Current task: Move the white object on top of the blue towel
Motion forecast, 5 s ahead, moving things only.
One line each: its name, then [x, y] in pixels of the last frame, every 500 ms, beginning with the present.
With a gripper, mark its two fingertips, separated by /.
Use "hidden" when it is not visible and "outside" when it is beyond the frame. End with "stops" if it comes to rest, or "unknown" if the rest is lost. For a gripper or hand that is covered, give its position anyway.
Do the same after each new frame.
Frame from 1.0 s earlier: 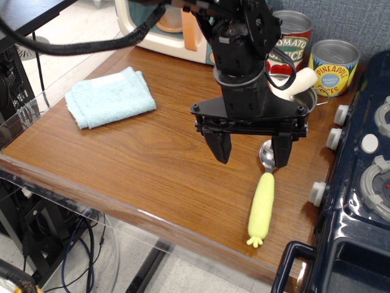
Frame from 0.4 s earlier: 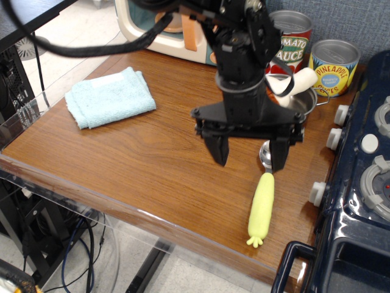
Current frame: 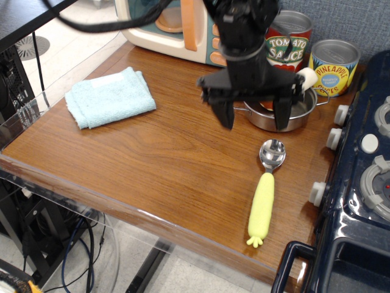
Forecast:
white toy mushroom with brown cap: [286, 90] [288, 91] [289, 93] [291, 94] [292, 94] [289, 93] [274, 71] [198, 67] [127, 68] [108, 87] [106, 88]
black robot gripper: [229, 128]/[282, 130] [238, 121]/[286, 124] [248, 114]/[291, 117] [258, 106]/[296, 111] [269, 105]/[288, 108] [271, 104]/[284, 106] [257, 83]/[268, 85] [180, 80]/[191, 82] [114, 84]/[125, 85] [96, 102]/[111, 101] [85, 104]/[119, 101]

